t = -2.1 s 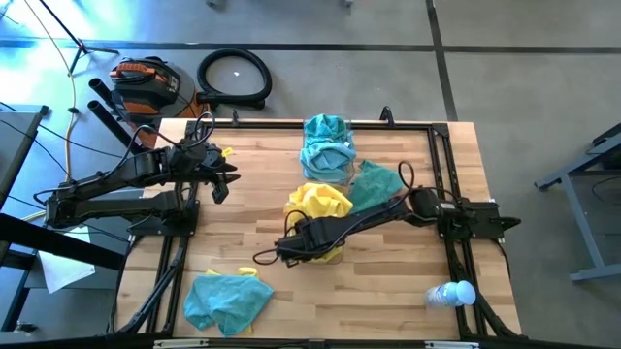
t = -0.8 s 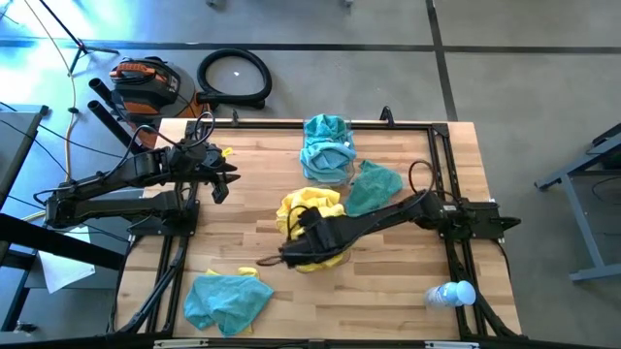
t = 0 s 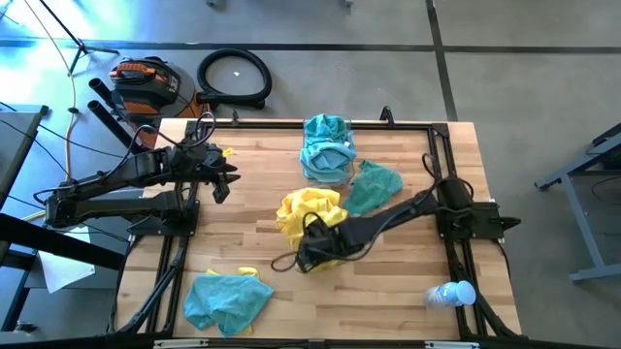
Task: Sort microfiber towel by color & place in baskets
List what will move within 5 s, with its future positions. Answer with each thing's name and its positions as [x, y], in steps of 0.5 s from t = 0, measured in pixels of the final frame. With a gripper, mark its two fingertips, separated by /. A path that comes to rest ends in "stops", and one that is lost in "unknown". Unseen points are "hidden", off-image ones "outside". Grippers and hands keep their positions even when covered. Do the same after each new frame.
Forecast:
yellow microfiber towel: [311, 227] [311, 228] [311, 228] [311, 228] [311, 228] [312, 228] [315, 228] [317, 228] [322, 227] stops
robot's right gripper: [309, 256]/[317, 252] [300, 246]/[306, 240] [311, 240]/[314, 238] [333, 253]/[334, 253] [320, 234]/[320, 234] [322, 246]/[322, 246] [320, 242]/[320, 242] [324, 254]/[324, 254] [328, 254]/[328, 254] [331, 251]/[331, 251] [332, 244]/[332, 244]

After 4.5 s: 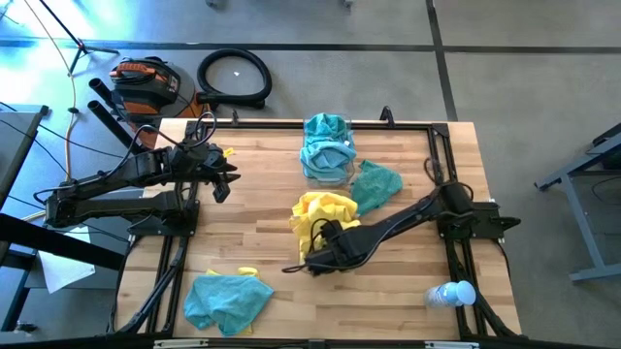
light teal microfiber towel: [227, 302] [227, 302] [227, 302] [227, 302] [227, 302] [227, 302] [227, 302] [231, 291] [239, 276] [245, 260] [241, 240]
pale yellow microfiber towel: [233, 295] [233, 295] [233, 295] [233, 295] [233, 295] [233, 295] [233, 295] [240, 287] [250, 276] [258, 266] [256, 256]
robot's left gripper: [237, 169]/[240, 176] [237, 169]/[240, 176] [238, 173]/[241, 178] [256, 186]/[260, 191] [245, 230]/[252, 233] [235, 269]/[243, 272] [228, 288]/[235, 292] [233, 290]/[233, 290] [245, 264]/[245, 264] [234, 252]/[234, 252] [230, 217]/[230, 217]
robot's right gripper: [331, 251]/[331, 251] [332, 244]/[332, 244] [372, 227]/[372, 227] [399, 204]/[399, 204] [407, 194]/[407, 194] [406, 195]/[406, 195] [406, 195]/[406, 195] [406, 195]/[406, 195] [406, 192]/[406, 192] stops

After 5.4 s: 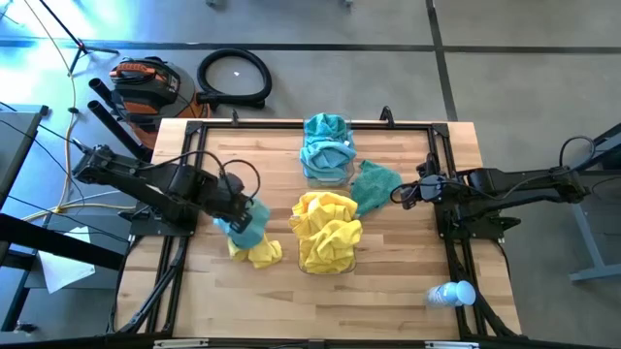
light teal microfiber towel: [244, 221] [256, 213] [261, 214] [261, 214] [261, 214] [260, 212] [266, 144] [292, 150] [318, 156] [326, 160] [326, 160]
pale yellow microfiber towel: [254, 244] [258, 238] [258, 236] [258, 236] [258, 236] [258, 235] [258, 228] stops
robot's left gripper: [236, 210]/[236, 210] [248, 201]/[248, 202] [247, 197]/[249, 200] [241, 206]/[246, 209] [240, 200]/[246, 204] [241, 203]/[242, 203] [256, 142]/[256, 142] [302, 119]/[302, 119] [333, 162]/[333, 162] [335, 169]/[335, 169] [331, 167]/[333, 171]

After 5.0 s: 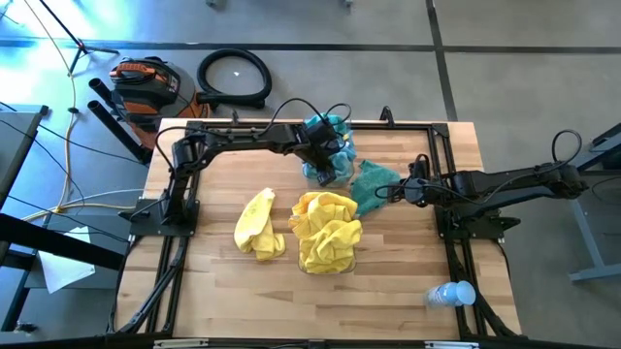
pale yellow microfiber towel: [258, 228] [258, 228] [258, 228] [258, 228] [258, 228] [258, 232] [258, 235] [260, 227] [294, 230] [313, 240] [324, 239]
robot's left gripper: [331, 167]/[333, 171] [331, 152]/[335, 158] [330, 152]/[335, 156] [304, 164]/[310, 169] [260, 196]/[267, 199] [259, 227]/[266, 229] [261, 236]/[265, 238] [258, 225]/[259, 225] [286, 218]/[286, 218] [314, 237]/[314, 237] [333, 234]/[333, 234]
robot's right gripper: [392, 183]/[392, 183] [392, 183]/[392, 183] [391, 189]/[391, 189] [391, 192]/[391, 192] stops

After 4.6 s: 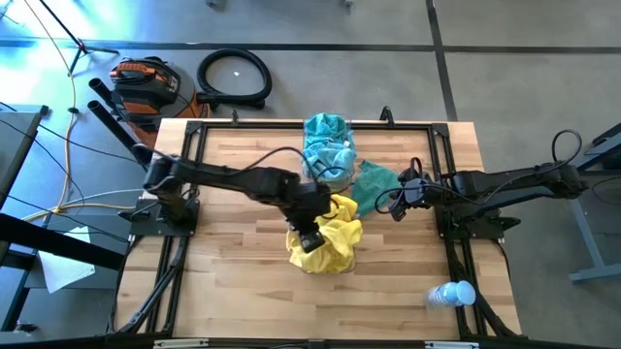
robot's left gripper: [316, 239]/[316, 239] [338, 232]/[338, 232] [337, 229]/[340, 233] [337, 213]/[341, 219] [305, 205]/[309, 213] [260, 220]/[263, 227] [249, 237]/[251, 244] [249, 235]/[251, 243] [250, 232]/[253, 239] stops
robot's right gripper: [390, 195]/[390, 195] [390, 196]/[390, 196] [390, 196]/[390, 196] [386, 198]/[386, 198] [366, 215]/[366, 215] [332, 239]/[332, 239] [324, 254]/[324, 254] [322, 250]/[322, 250] [343, 236]/[343, 236] [353, 238]/[353, 238] [344, 243]/[344, 243]

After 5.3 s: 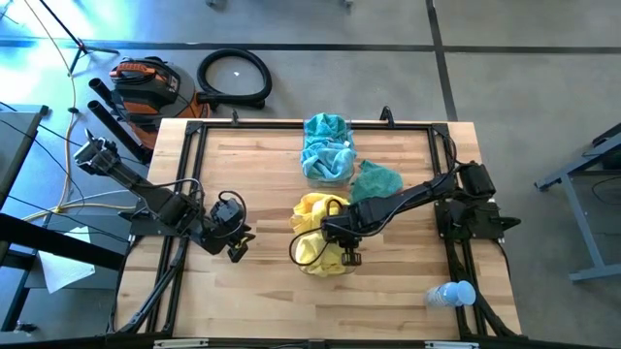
robot's left gripper: [251, 230]/[255, 237] [252, 235]/[255, 242] stops
robot's right gripper: [342, 243]/[342, 243] [342, 236]/[342, 236] [325, 229]/[325, 229] [312, 232]/[312, 232] [314, 235]/[314, 235] [315, 230]/[315, 230] [304, 238]/[304, 238] [308, 249]/[308, 249] [308, 246]/[308, 246] [338, 226]/[338, 226] [333, 229]/[333, 229]

